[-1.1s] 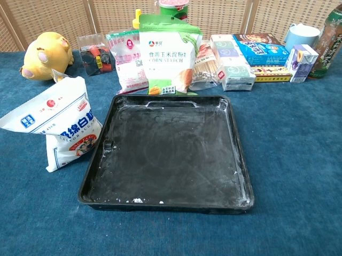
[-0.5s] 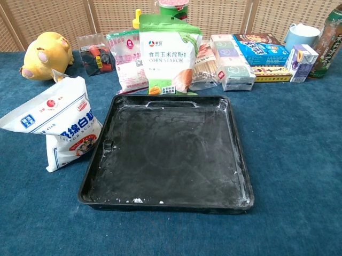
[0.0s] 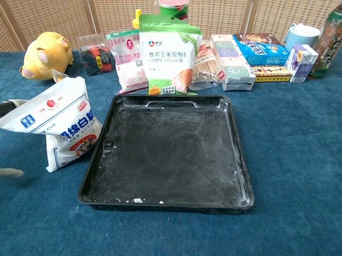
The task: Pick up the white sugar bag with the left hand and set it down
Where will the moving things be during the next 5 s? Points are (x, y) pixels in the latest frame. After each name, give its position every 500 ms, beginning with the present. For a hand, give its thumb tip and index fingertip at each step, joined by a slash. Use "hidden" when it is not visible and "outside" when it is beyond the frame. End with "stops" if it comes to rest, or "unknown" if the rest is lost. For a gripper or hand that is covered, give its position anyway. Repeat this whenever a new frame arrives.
white sugar bag: (60, 123) (68, 120) (67, 122) (50, 97) (68, 83) (112, 101) (126, 111) (104, 90) (86, 82) (88, 109) (79, 129)
left robot hand: (22, 173)/(31, 104) (70, 167)/(72, 113) (87, 147)/(80, 112) (66, 125)/(66, 84) (52, 100)/(87, 65) (103, 100)/(139, 78) (120, 98)/(156, 87) (92, 90)/(123, 68) (67, 98)/(85, 56) (73, 124)/(74, 69) (21, 106)/(20, 35)

